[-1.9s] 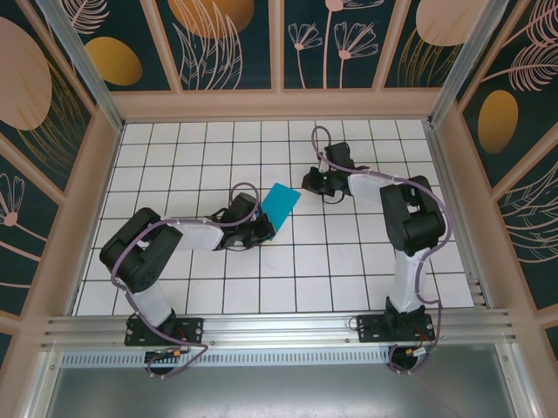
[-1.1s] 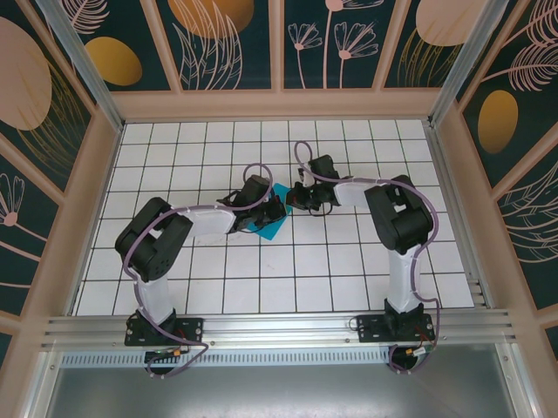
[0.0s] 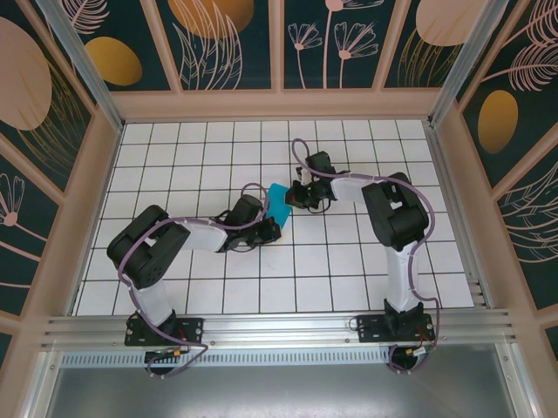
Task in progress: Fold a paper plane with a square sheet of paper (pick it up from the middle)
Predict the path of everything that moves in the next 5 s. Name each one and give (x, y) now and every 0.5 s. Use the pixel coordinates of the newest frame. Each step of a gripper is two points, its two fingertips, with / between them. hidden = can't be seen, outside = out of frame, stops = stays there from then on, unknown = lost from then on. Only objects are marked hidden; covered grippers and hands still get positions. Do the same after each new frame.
blue folded paper: (274, 212) (274, 212) (275, 211) (279, 216) (283, 220) stops
robot's left gripper: (280, 234)/(280, 234) (282, 240)/(282, 240) (256, 209)/(260, 207) (220, 209)/(230, 203) (221, 213)/(234, 204) (234, 215)/(246, 206) (264, 230)/(275, 223) (267, 239)/(280, 231) (268, 243)/(282, 235) (268, 243)/(284, 236) (275, 233)/(291, 227)
robot's right gripper: (286, 203)/(286, 203) (286, 203)/(286, 203) (284, 193)/(284, 193) (258, 210)/(258, 210) (270, 228)/(270, 228) (288, 201)/(291, 202) (291, 207)/(293, 208) stops

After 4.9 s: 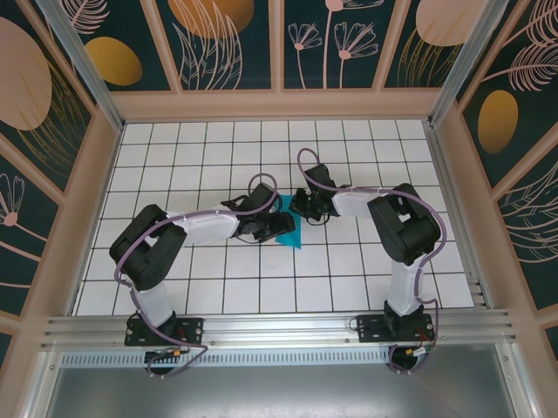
robot's left gripper: (276, 234)/(291, 228) (276, 234)/(290, 229) (275, 234)/(288, 229) (275, 233)/(284, 230) (265, 232)/(274, 228) (245, 234)/(256, 227) (237, 234)/(249, 225) (237, 234)/(249, 224) (238, 232)/(251, 223) (244, 227)/(256, 218) (258, 218)/(267, 209)
robot's right gripper: (293, 209)/(294, 209) (293, 209)/(295, 209) (293, 209)/(295, 209) (293, 209)/(294, 209) (293, 209)/(295, 209) (280, 202)/(295, 202) (276, 233)/(300, 224) (280, 236)/(302, 227) (282, 232)/(302, 227) stops

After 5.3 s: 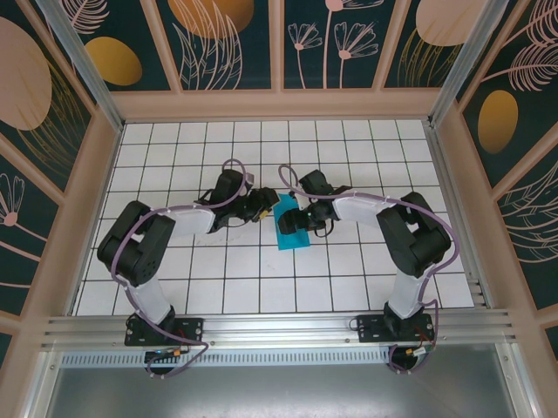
robot's left gripper: (270, 208)/(279, 200) (274, 207)/(281, 200) (279, 206)/(282, 204) (280, 204)/(281, 204) (277, 207)/(278, 207) (274, 208)/(280, 207) (274, 236)/(282, 233) (277, 236)/(284, 233) (282, 228)/(292, 223) stops
robot's right gripper: (283, 230)/(301, 227) (282, 229)/(300, 226) (281, 228)/(301, 225) (295, 205)/(301, 206) (292, 208)/(297, 209) (291, 215)/(295, 217) (292, 215)/(295, 217) (292, 215)/(295, 216) (291, 214)/(296, 216) (295, 207)/(301, 210) (294, 219)/(298, 221)

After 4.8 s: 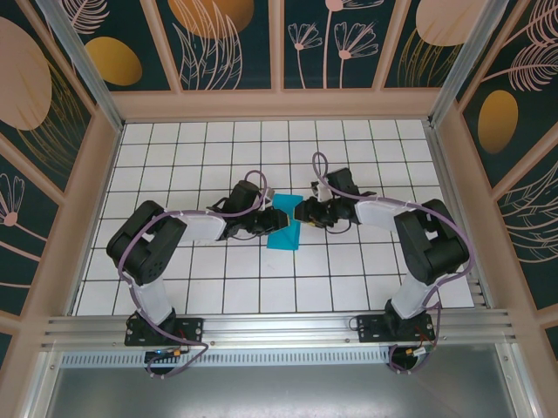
robot's left gripper: (284, 225)/(289, 223) (285, 224)/(289, 222) (288, 219)/(292, 217) (288, 222)/(291, 221) (287, 224)/(290, 223) (286, 226)/(289, 224) (285, 226)/(288, 224) (284, 226)/(288, 225) (284, 226)/(287, 225) (283, 225)/(286, 223) (280, 215)/(282, 214)

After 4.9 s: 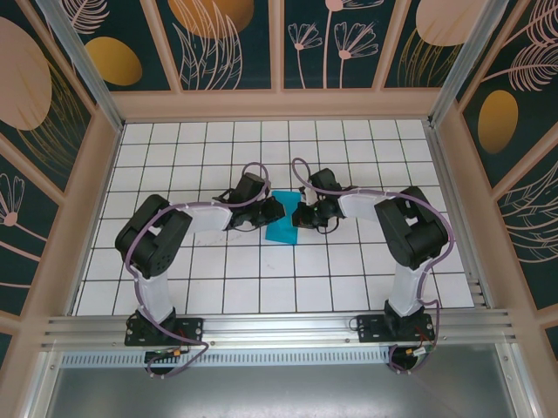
robot's left gripper: (281, 215)/(283, 213) (275, 218)/(278, 216) (268, 208)/(272, 206) (279, 220)/(282, 219) stops
robot's right gripper: (294, 224)/(295, 224) (294, 224)/(295, 224) (293, 224)/(294, 224) (293, 224)/(294, 224) (287, 223)/(288, 223) (288, 236)/(289, 236) (290, 236)/(290, 236) (292, 239)/(292, 239) (297, 243)/(297, 243) (290, 230)/(290, 230) (297, 242)/(297, 242)

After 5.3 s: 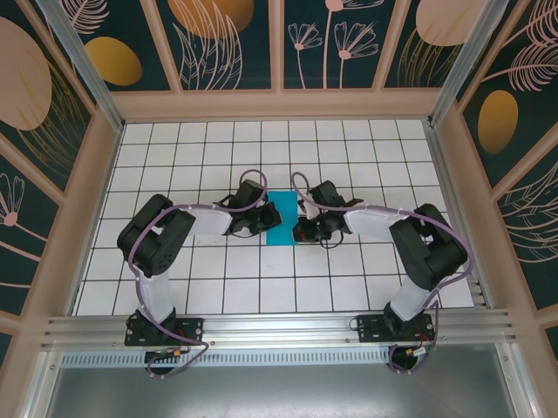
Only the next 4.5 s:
robot's left gripper: (278, 221)/(279, 221) (278, 221)/(279, 221) (287, 219)/(288, 219) (288, 230)/(288, 230) (287, 232)/(288, 232) (274, 218)/(274, 218) (269, 215)/(269, 214) (252, 198)/(256, 196) (257, 206)/(263, 201) (267, 216)/(273, 211)
robot's right gripper: (295, 238)/(295, 238) (295, 237)/(295, 237) (295, 238)/(295, 238) (295, 238)/(295, 238) (296, 238)/(296, 238) (296, 239)/(296, 239) (295, 238)/(296, 238) (294, 230)/(297, 230) (296, 209)/(304, 211) (293, 214)/(297, 215)

